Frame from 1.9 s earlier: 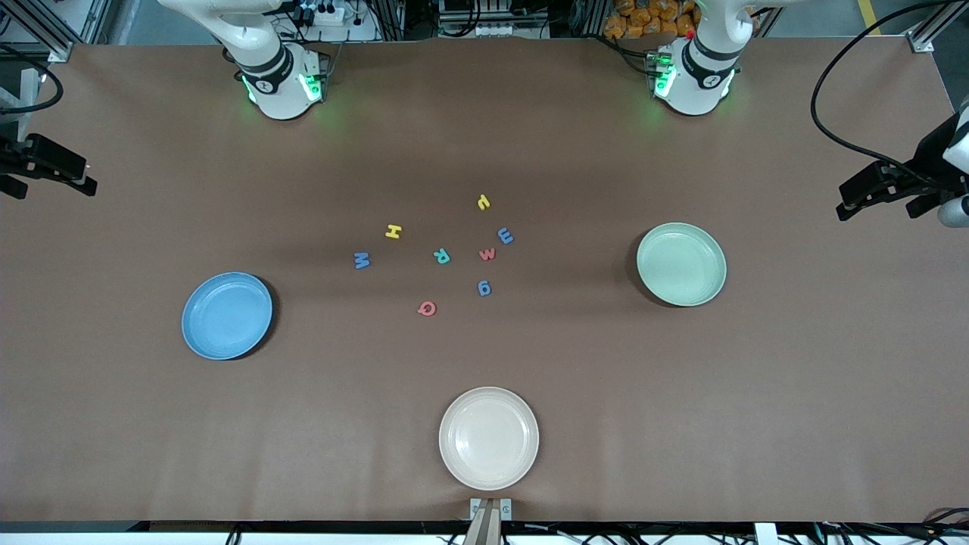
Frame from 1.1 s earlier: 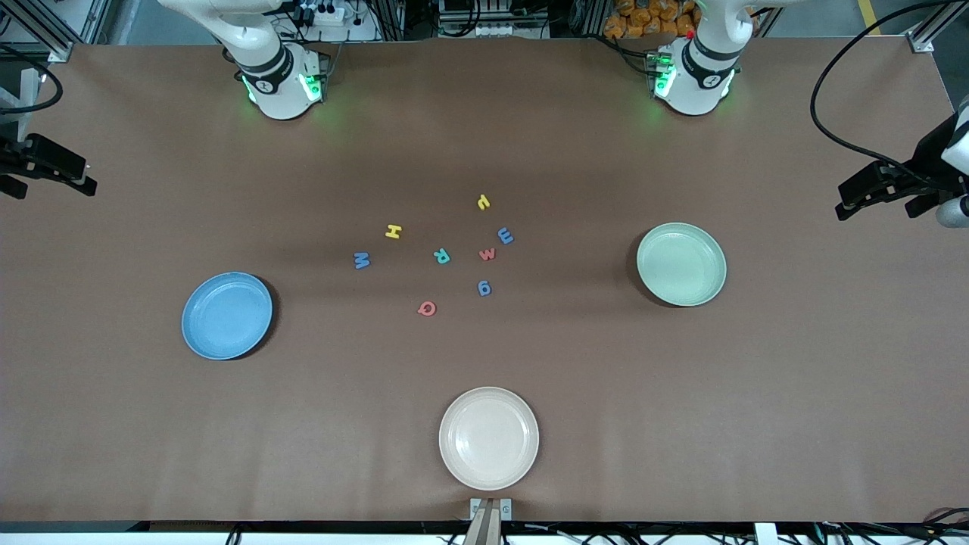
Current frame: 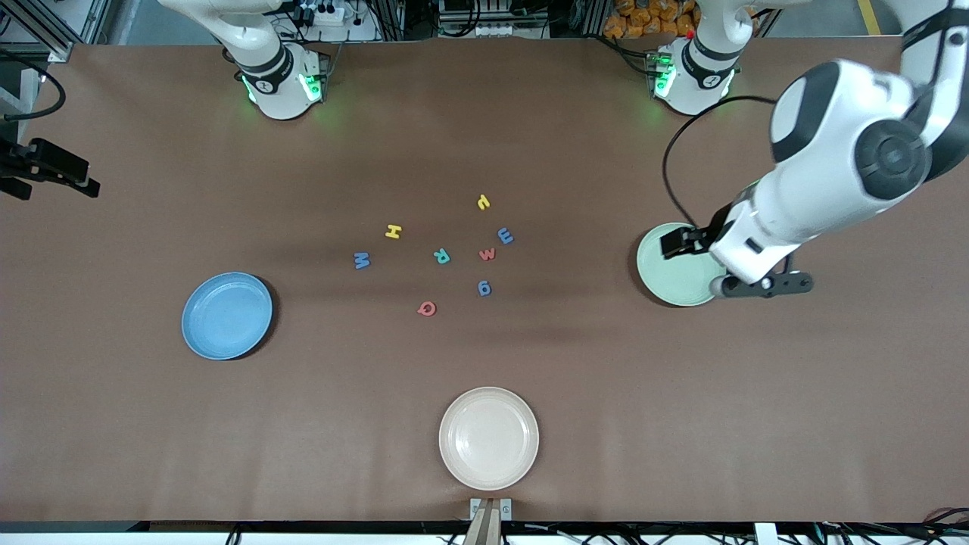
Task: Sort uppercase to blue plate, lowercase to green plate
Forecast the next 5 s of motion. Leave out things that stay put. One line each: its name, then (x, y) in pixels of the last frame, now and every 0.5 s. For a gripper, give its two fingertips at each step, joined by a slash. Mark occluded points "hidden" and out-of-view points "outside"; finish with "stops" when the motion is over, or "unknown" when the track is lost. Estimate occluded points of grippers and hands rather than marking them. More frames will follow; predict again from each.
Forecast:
robot's left gripper: (662, 259)/(712, 255) (605, 271)/(652, 265) (539, 270)/(582, 262) (500, 261)/(538, 251) (485, 249)/(522, 239) (488, 239)/(523, 233) (493, 239)/(522, 235) (500, 239)/(528, 236) (499, 237)/(525, 234) stops
robot's right gripper: (35, 195)/(98, 192) (52, 206)/(112, 204) (45, 206)/(103, 206) (22, 201)/(78, 204) (33, 201)/(88, 204) (36, 202)/(91, 205) stops

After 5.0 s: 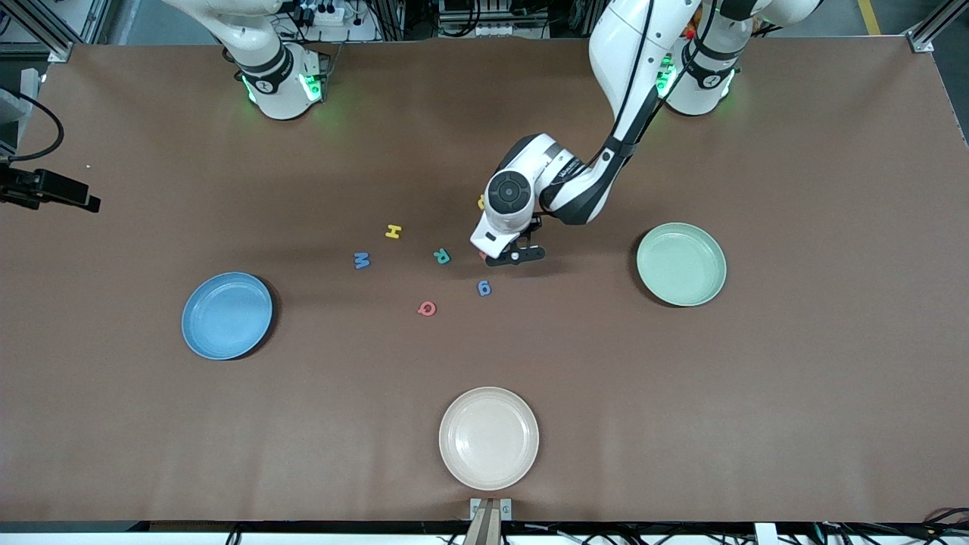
robot's left gripper: (497, 235)/(519, 232) (499, 235)/(515, 233) (501, 235)/(512, 233) (502, 235)/(513, 233) (519, 230)/(530, 228) (571, 235)/(583, 234) (636, 240)/(649, 240) (689, 242)/(702, 242) (698, 245)/(710, 246) (697, 244)/(714, 245) (689, 249)/(728, 251)
robot's right gripper: (43, 204)/(97, 206) (45, 204)/(100, 206) (46, 205)/(101, 206) (46, 205)/(101, 206) (55, 205)/(110, 208) (85, 218)/(139, 219) (148, 228)/(197, 225) (206, 229)/(254, 222) (260, 235)/(305, 226) (292, 236)/(335, 226) (309, 242)/(350, 232)

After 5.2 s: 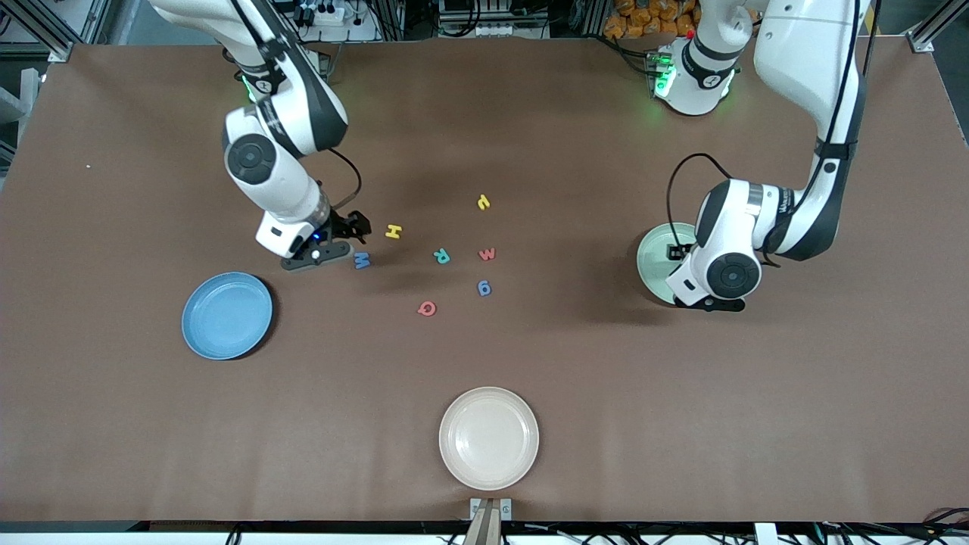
blue uppercase letter M: (362, 260) hidden hidden hidden hidden hidden hidden hidden (217, 302) (192, 313) (207, 327)
robot's left gripper: (681, 250)/(722, 251) (633, 251)/(672, 251) (587, 262)/(624, 258) (539, 278)/(574, 269) (511, 282)/(546, 269) (489, 264)/(523, 252) (475, 257)/(509, 247) (477, 261)/(505, 253) stops
robot's right gripper: (321, 251)/(361, 240) (339, 263)/(376, 250) (341, 264)/(377, 252) (344, 268)/(379, 256) (345, 268)/(380, 256) (356, 265)/(377, 257) (354, 267)/(367, 262) (283, 289)/(298, 284) (200, 306)/(216, 300) (172, 311)/(201, 301) (170, 312)/(213, 298)

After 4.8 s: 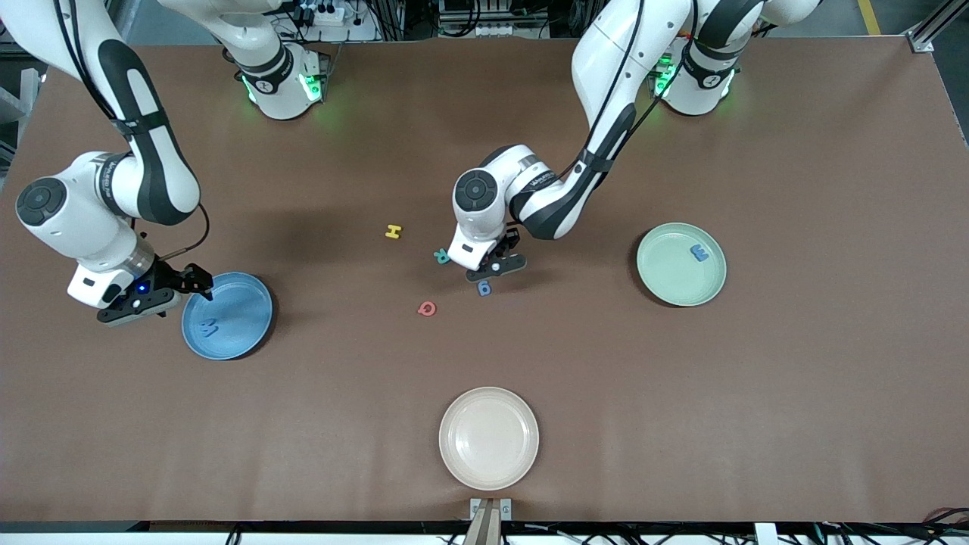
robot's left gripper: (479, 259)/(499, 253) (480, 257)/(495, 252) (480, 257)/(495, 252) (490, 253)/(506, 248) (508, 239)/(525, 235) (561, 232)/(579, 230) (635, 234)/(654, 233) (665, 252)/(683, 252) (672, 248)/(689, 249) (671, 249)/(695, 250) (671, 251)/(704, 252)
robot's right gripper: (165, 313)/(208, 298) (187, 309)/(230, 296) (187, 310)/(230, 299) (182, 305)/(225, 297) (193, 304)/(236, 297) (236, 298)/(278, 296) (306, 287)/(348, 282) (385, 272)/(424, 262) (416, 259)/(453, 247) stops

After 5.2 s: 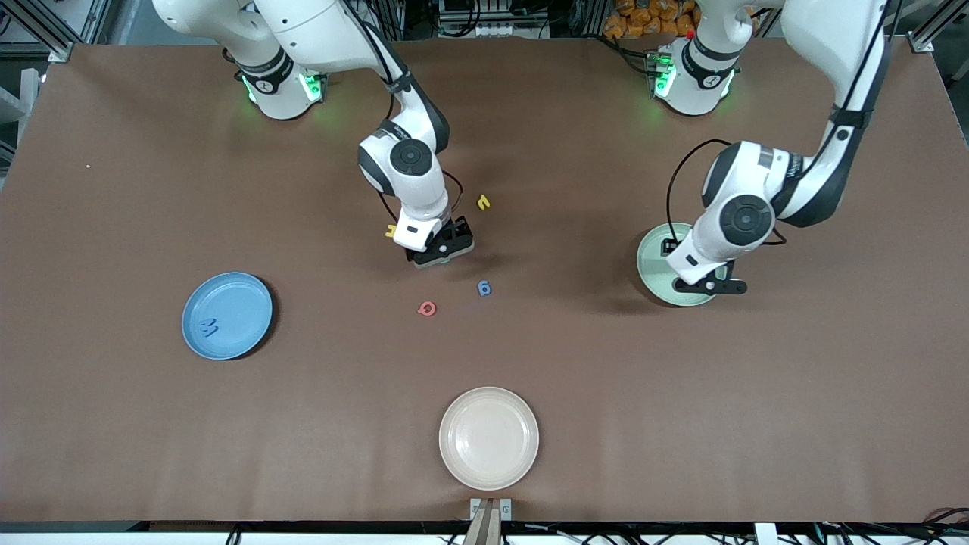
teal uppercase letter R: (442, 256) hidden hidden hidden hidden hidden hidden hidden hidden (224, 333) (224, 333)
robot's left gripper: (673, 255)/(709, 255) (689, 267)/(728, 263) (748, 283)/(790, 278) (788, 272)/(833, 267) (712, 265)/(759, 261) (611, 274)/(656, 267) (557, 274)/(599, 264) (512, 251)/(551, 240) (479, 244)/(513, 227) (467, 232)/(496, 212) (464, 215)/(491, 200)
robot's right gripper: (424, 261)/(460, 248) (429, 263)/(463, 250) (428, 263)/(462, 249) (443, 261)/(454, 257) (427, 272)/(439, 268) (357, 309)/(370, 306) (272, 330)/(286, 326) (195, 337)/(210, 334) (207, 329)/(232, 325) (199, 326)/(242, 321) (214, 306)/(256, 302)

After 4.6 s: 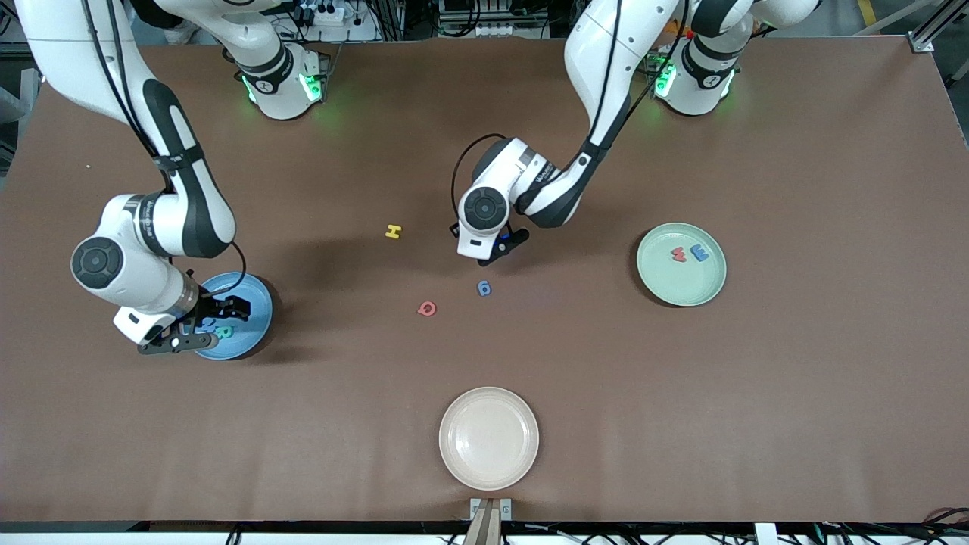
robot's left gripper: (464, 227)/(493, 208) (466, 211)/(494, 198) (468, 206)/(494, 195) (471, 204)/(492, 195) (472, 199)/(492, 193) (474, 198)/(492, 192) (474, 200)/(492, 195) (476, 201)/(492, 197) (478, 201)/(488, 198) (478, 201)/(488, 198) (489, 198)/(499, 194)
robot's right gripper: (201, 323)/(243, 317) (226, 301)/(268, 298) (274, 284)/(314, 288) (317, 264)/(355, 276) (277, 277)/(315, 289) (227, 288)/(266, 298) (223, 289)/(262, 298) (223, 291)/(262, 300) (224, 291)/(263, 300) (227, 291)/(266, 299) (239, 290)/(278, 299)

